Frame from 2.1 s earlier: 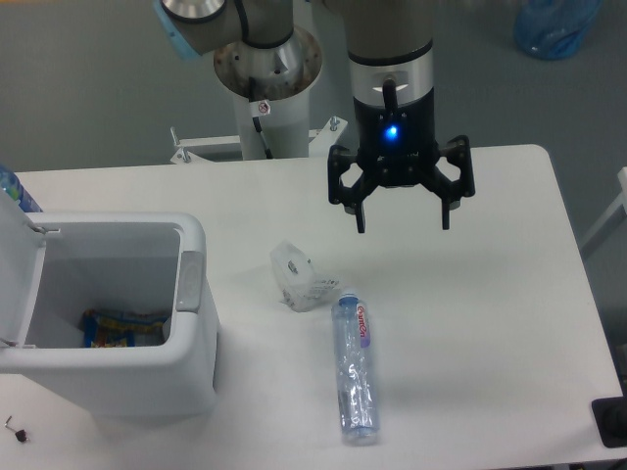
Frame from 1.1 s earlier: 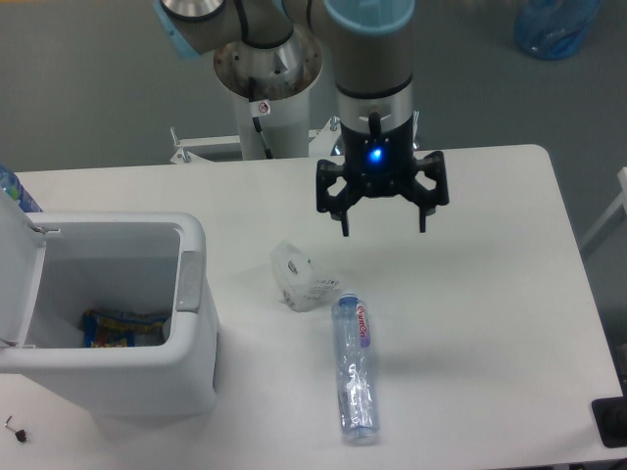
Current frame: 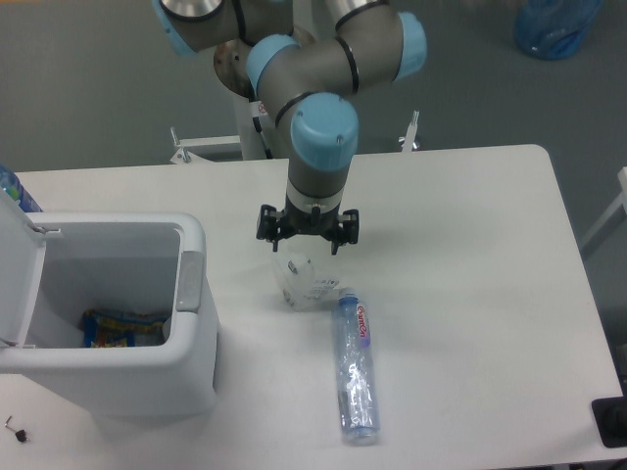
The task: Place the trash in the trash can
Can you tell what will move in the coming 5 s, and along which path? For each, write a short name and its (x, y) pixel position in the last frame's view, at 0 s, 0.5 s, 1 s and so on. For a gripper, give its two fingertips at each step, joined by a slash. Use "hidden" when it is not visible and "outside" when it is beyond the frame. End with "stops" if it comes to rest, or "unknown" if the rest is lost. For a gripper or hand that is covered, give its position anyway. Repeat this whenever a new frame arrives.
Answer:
white plastic wrapper: (302, 280) (304, 280) (305, 285) (309, 290) (316, 291) (330, 293) (348, 293) (324, 281) (259, 271) (205, 298) (150, 325)
gripper: (332, 249)/(279, 247) (327, 261)/(276, 258) (316, 266)/(289, 266) (308, 270)/(308, 270) (312, 267)/(312, 267) (322, 258)/(322, 258) (352, 252)/(352, 252) (332, 237)/(332, 237) (217, 201)/(217, 201) (105, 213)/(105, 213) (156, 237)/(76, 203)

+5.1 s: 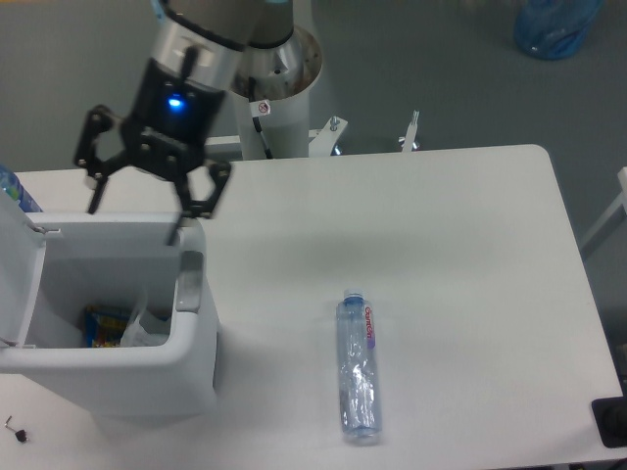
gripper: (164, 238)/(84, 205) (346, 237)/(267, 227) (436, 296)/(365, 305) (432, 356)/(368, 359) (407, 391)/(348, 392) (397, 413)/(339, 414) (398, 415)/(342, 417) (385, 419)/(329, 421) (378, 421)/(336, 422) stops

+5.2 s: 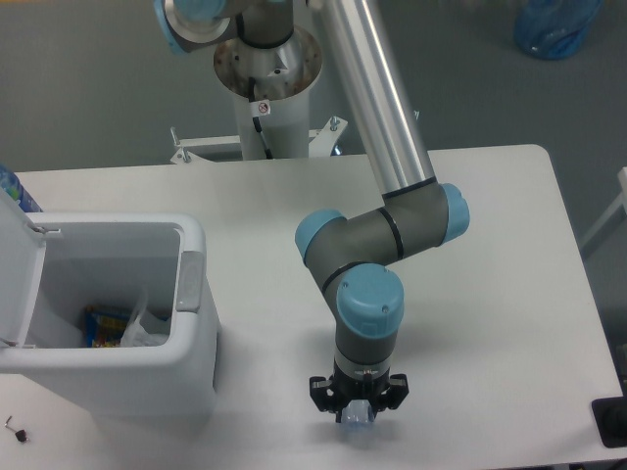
clear plastic bottle: (355, 356) (363, 338) (349, 319) (256, 294) (162, 270) (119, 270) (102, 284) (84, 297) (83, 305) (129, 301) (136, 305)
gripper: (373, 417)/(340, 418) (401, 404)/(365, 406) (396, 355)/(347, 354) (287, 300)/(229, 292) (153, 296)/(94, 281) (92, 314)/(37, 295) (85, 334)/(30, 315) (71, 345)/(18, 325) (60, 356)/(6, 335) (85, 357)/(24, 334) (179, 356)/(94, 332)

